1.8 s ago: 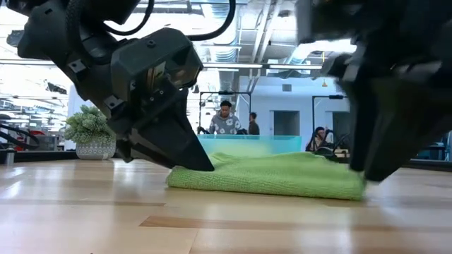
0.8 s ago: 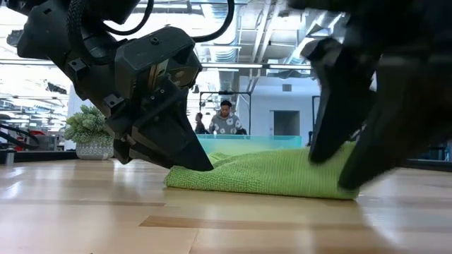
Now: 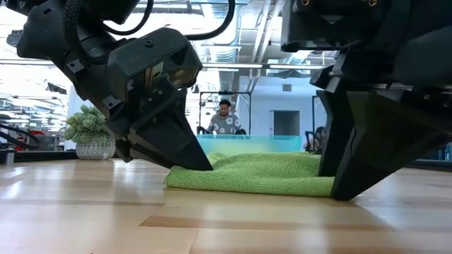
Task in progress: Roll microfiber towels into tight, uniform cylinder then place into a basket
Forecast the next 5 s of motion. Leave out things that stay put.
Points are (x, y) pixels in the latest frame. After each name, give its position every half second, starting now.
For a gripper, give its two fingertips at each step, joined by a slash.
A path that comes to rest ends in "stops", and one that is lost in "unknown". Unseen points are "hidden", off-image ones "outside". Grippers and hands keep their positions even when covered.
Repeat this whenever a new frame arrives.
green microfiber towel: (258, 174) (251, 173) (244, 172) (242, 170) (241, 170) (238, 170) (234, 167) (228, 163) (224, 163) (224, 165) (229, 169)
robot's left gripper: (189, 194)/(192, 194) (189, 177)/(190, 177) (188, 175)/(189, 175) (187, 175)/(188, 175) (187, 175)/(188, 175) (187, 175)/(187, 176) (171, 130)/(169, 131) (158, 77)/(148, 79) (166, 84)/(134, 88) (177, 132)/(158, 151) (185, 165)/(168, 184)
robot's right gripper: (331, 205)/(317, 184) (323, 201)/(321, 197) (329, 206)/(318, 190) (315, 170)/(301, 149) (307, 195)/(298, 173) (306, 200)/(306, 198) (308, 203)/(307, 200) (301, 202)/(301, 200) stops

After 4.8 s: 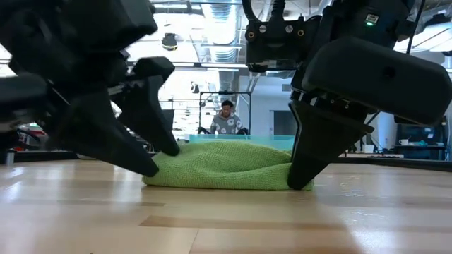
green microfiber towel: (227, 167) (232, 171) (237, 175) (161, 174) (157, 165) (148, 162) (138, 165) (139, 167) (139, 166) (141, 163) (145, 158)
robot's left gripper: (178, 149)/(160, 166) (184, 175)/(171, 192) (157, 195)/(156, 197) (72, 172)/(70, 170) (75, 168)/(75, 167) (73, 170)/(74, 169) (66, 174)/(67, 173) (73, 169)/(74, 167) (71, 176)/(76, 162) (67, 162)/(58, 147) (111, 77)/(89, 60)
robot's right gripper: (299, 204)/(299, 201) (301, 205)/(301, 203) (308, 225)/(306, 224) (285, 215)/(283, 215) (267, 158)/(266, 159) (243, 139)/(243, 140) (226, 156)/(227, 156) (226, 180)/(227, 180) (230, 182)/(230, 181) stops

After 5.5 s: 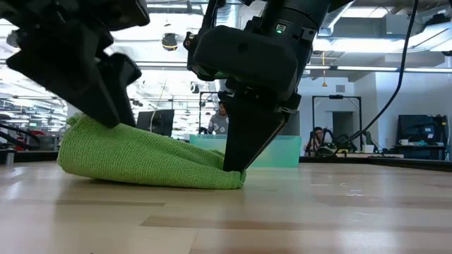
green microfiber towel: (145, 158) (145, 166) (148, 157) (150, 149) (147, 151) (148, 155) (147, 163) (148, 169) (148, 168) (150, 163) (150, 161)
robot's left gripper: (134, 125)/(117, 123) (110, 174)/(91, 180) (101, 120)/(81, 118) (120, 95)/(99, 88) (122, 53)/(101, 42) (130, 110)/(116, 112) (117, 142)/(109, 145) (99, 168)/(90, 170) (85, 180)/(76, 181) (82, 182)/(72, 183) (83, 182)/(74, 183)
robot's right gripper: (233, 185)/(234, 185) (233, 186)/(234, 185) (234, 186)/(234, 185) (233, 186)/(234, 185) (233, 186)/(234, 185) (234, 186)/(235, 186) (235, 186)/(236, 186) (230, 183)/(232, 182) (228, 180)/(232, 180) (256, 95)/(255, 96) (232, 74)/(225, 72)

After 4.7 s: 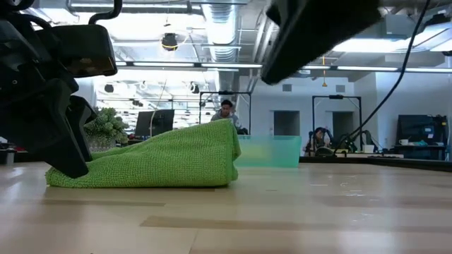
green microfiber towel: (150, 161) (150, 161) (145, 165) (141, 168) (142, 168) (143, 168) (143, 165) (143, 162) (146, 164) (145, 168) (135, 162)
robot's left gripper: (82, 182)/(72, 183) (83, 182)/(74, 183) (83, 182)/(75, 183) (84, 182)/(75, 183) (83, 183)/(72, 184) (85, 183)/(59, 189) (81, 144)/(39, 156) (98, 120)/(62, 139) (111, 150)/(81, 170) (103, 172)/(89, 180) (34, 173)/(31, 172)
robot's right gripper: (267, 82)/(263, 83) (220, 108)/(212, 103) (232, 163)/(201, 135) (217, 189)/(207, 168) (210, 182)/(210, 178) (211, 182)/(211, 181) (211, 184)/(211, 183) (208, 182)/(208, 182) (206, 182)/(207, 182) (206, 184)/(207, 184) (192, 154)/(193, 159)

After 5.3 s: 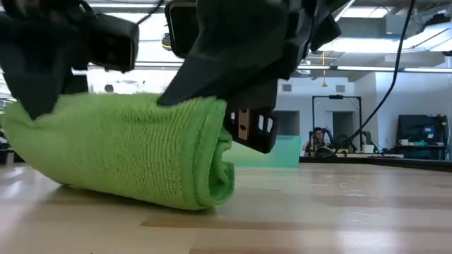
green microfiber towel: (124, 149) (130, 158) (123, 154) (119, 167) (109, 168) (109, 166) (115, 161) (117, 160) (120, 165) (118, 166) (116, 165)
robot's left gripper: (37, 133)/(36, 130) (63, 153)/(64, 151) (58, 154)/(60, 152) (38, 183)/(40, 181) (37, 183)/(38, 182) (40, 188)/(46, 172) (60, 152)/(58, 138) (92, 73)/(72, 55) (106, 157)/(90, 154) (88, 174)/(79, 174) (71, 181)/(65, 180)
robot's right gripper: (190, 99)/(192, 109) (190, 125)/(192, 130) (192, 128)/(193, 131) (203, 157)/(204, 159) (198, 184)/(200, 185) (198, 185)/(199, 186) (197, 184)/(199, 185) (196, 184)/(198, 185) (196, 185)/(199, 185) (188, 182)/(194, 184) (178, 173)/(189, 179)

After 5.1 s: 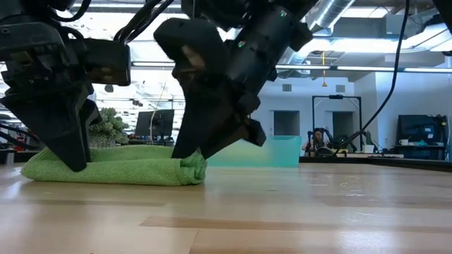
robot's left gripper: (70, 181)/(65, 180) (68, 182)/(62, 181) (71, 181)/(66, 179) (73, 180)/(69, 178) (74, 180)/(70, 178) (73, 180)/(69, 179) (81, 177)/(75, 176) (80, 159)/(72, 156) (65, 107)/(55, 101) (57, 138)/(40, 135) (5, 132)/outside
robot's right gripper: (178, 164)/(188, 171) (227, 125)/(232, 130) (283, 96)/(281, 104) (209, 106)/(217, 122) (172, 106)/(186, 129) (170, 144)/(186, 159) (166, 174)/(184, 187) (176, 192)/(178, 193) stops

